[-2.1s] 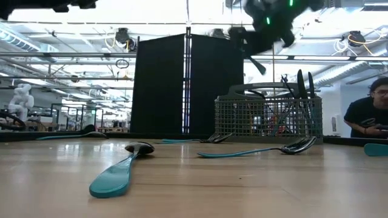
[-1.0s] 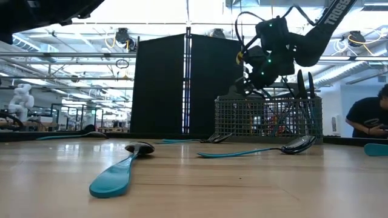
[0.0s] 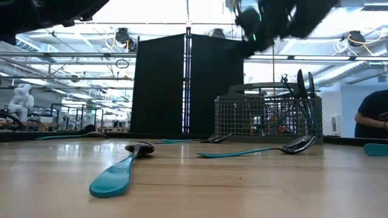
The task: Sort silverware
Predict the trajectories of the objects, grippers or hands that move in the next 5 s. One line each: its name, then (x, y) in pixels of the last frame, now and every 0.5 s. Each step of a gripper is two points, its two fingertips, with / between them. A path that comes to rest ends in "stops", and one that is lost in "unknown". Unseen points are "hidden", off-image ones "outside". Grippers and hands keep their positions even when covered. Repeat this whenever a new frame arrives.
teal-handled fork: (384, 150) (384, 150) (384, 150) (384, 150) (384, 150) (371, 148) (312, 113) (298, 63) (287, 40) (272, 45) (257, 59)
teal-handled spoon: hidden hidden hidden hidden hidden (382, 155) (359, 137) (326, 106) (332, 132) (351, 151) (351, 151)
robot's right gripper: (245, 55)/(252, 52) (204, 4)/(211, 9) (368, 105)/(372, 107) outside outside (385, 157)/(385, 157) (304, 116)/(304, 116) (282, 48)/(282, 48) (280, 40)/(280, 40) (248, 39)/(248, 39) (253, 64)/(253, 64)

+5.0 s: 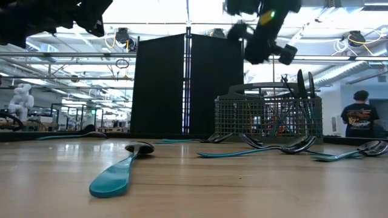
teal-handled fork: (257, 59) (275, 81) (277, 99) (281, 108) (284, 114) stops
robot's left gripper: outside outside outside outside outside outside outside (97, 32)/(82, 13) outside outside outside
robot's right gripper: (253, 64)/(253, 64) (276, 76)/(276, 76) (276, 91)/(276, 91) (281, 94)/(280, 94) (282, 93)/(278, 93) (274, 82)/(269, 82) (242, 73)/(239, 72) (219, 52)/(216, 55) (190, 34)/(188, 39) outside outside

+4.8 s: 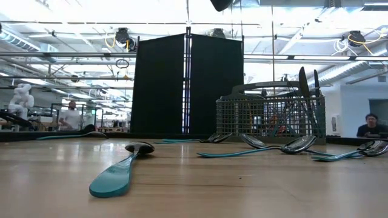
teal-handled spoon: hidden hidden hidden hidden hidden (149, 51) (191, 50) (233, 49) (249, 60) (259, 75) (267, 92)
robot's left gripper: outside outside outside outside outside (141, 58)/(141, 59) (188, 33)/(188, 33) (220, 33)/(220, 33) (249, 58)/(249, 58) (261, 72)/(261, 72) (262, 80)/(262, 81)
robot's right gripper: outside outside outside outside (203, 8)/(201, 15) (260, 49)/(258, 51) (261, 16)/(263, 17) (283, 36)/(286, 37) (281, 37)/(284, 38) (280, 41)/(283, 42) (280, 42)/(283, 43)

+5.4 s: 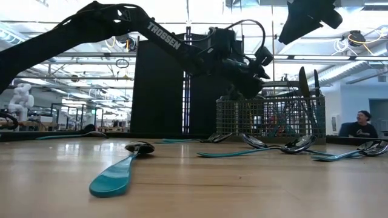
robot's left gripper: (270, 75)/(266, 79) (253, 57)/(250, 64) (212, 52)/(210, 55) (175, 37)/(173, 35) (130, 42)/(125, 37) (160, 95)/(159, 94) (179, 111)/(181, 109) (182, 113)/(185, 110) (192, 124)/(195, 123) (184, 139)/(188, 139) (187, 145)/(190, 145)
robot's right gripper: (280, 42)/(283, 44) (279, 42)/(282, 43) (274, 38)/(276, 39) (250, 31)/(252, 33) (218, 40)/(220, 44) (210, 52)/(214, 57) (213, 51)/(216, 54) (207, 62)/(210, 64) (207, 62)/(210, 64) (210, 67)/(213, 68) (210, 66)/(213, 68)

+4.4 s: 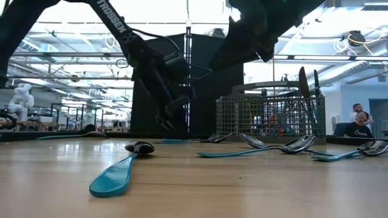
teal-handled fork: (196, 139) (196, 139) (195, 139) (186, 139) (171, 123) (177, 96) (187, 67) (216, 51) (249, 39) (263, 45) (269, 65)
teal-handled spoon: (190, 140) (190, 140) (193, 140) (204, 139) (206, 134) (203, 136) (199, 139) stops
robot's left gripper: (185, 139)/(188, 138) (186, 142)/(190, 143) (187, 145)/(189, 146) (182, 147)/(182, 147) (168, 125)/(168, 125) (148, 112)/(148, 112) (173, 87)/(173, 87) (222, 43)/(222, 43) (255, 33)/(255, 33) (274, 40)/(274, 40) (272, 61)/(272, 60)
robot's right gripper: (210, 67)/(213, 68) (210, 66)/(213, 68) (210, 66)/(213, 68) (201, 44)/(204, 48) (199, 33)/(202, 37) (199, 33)/(202, 37) (238, 12)/(241, 16) (260, 10)/(262, 12) (258, 6)/(260, 10) (258, 1)/(261, 7) outside

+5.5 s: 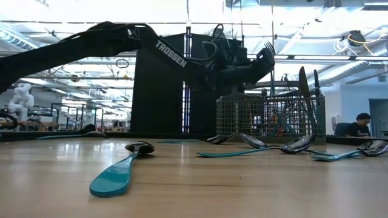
teal-handled fork: (272, 70) (272, 70) (286, 89) (299, 106) stops
robot's left gripper: (274, 65)/(274, 64) (274, 64)/(275, 64) (273, 65)/(277, 62) (276, 46)/(278, 42) (223, 58)/(224, 55) (166, 18)/(166, 13) (159, 41)/(156, 36) (166, 54)/(163, 51) (166, 63)/(163, 60) stops
robot's right gripper: outside outside outside outside outside outside (266, 19)/(266, 26) (265, 94)/(268, 96) (278, 142)/(281, 141) (275, 146)/(278, 145) (281, 150)/(281, 150)

